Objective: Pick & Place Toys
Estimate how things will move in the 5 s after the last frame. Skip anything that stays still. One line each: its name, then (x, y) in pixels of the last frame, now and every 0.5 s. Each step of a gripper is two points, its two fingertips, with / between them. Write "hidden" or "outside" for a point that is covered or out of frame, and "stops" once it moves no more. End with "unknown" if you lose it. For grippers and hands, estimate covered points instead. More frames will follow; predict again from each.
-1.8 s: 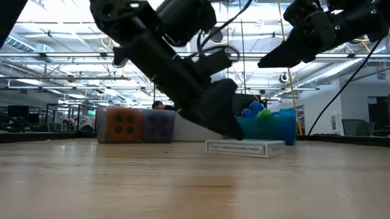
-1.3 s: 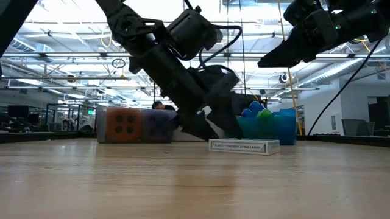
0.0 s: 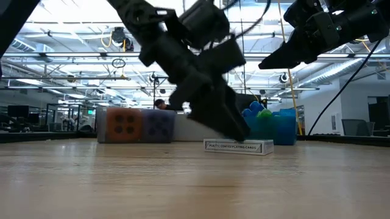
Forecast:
white playing card box: (238, 147) (233, 144) (235, 144) (225, 145) (225, 145) (225, 144) (225, 144) (225, 134) (212, 72) (202, 94) hidden
robot's left gripper: (251, 128)/(245, 135) (237, 136)/(242, 144) (227, 151)/(237, 156) (234, 122)/(240, 130) (222, 129)/(228, 135) (213, 141)/(224, 143) (209, 144)/(216, 150) (213, 134)/(220, 137) (203, 75)/(214, 75) (194, 94)/(207, 94) (195, 110)/(210, 107)

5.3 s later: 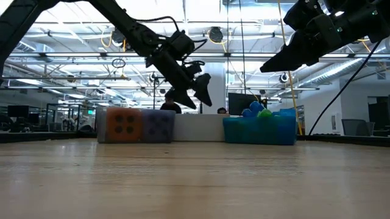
robot's left gripper: (197, 107)/(211, 104) (167, 58)/(177, 50) (122, 51)/(126, 41) (106, 68)/(108, 56) (105, 79)/(108, 68) stops
robot's right gripper: (266, 65)/(264, 68) (277, 43)/(274, 48) (304, 27)/(300, 34) (314, 27)/(310, 35) (311, 41)/(308, 47) (307, 51)/(303, 57) (308, 56)/(302, 62) stops

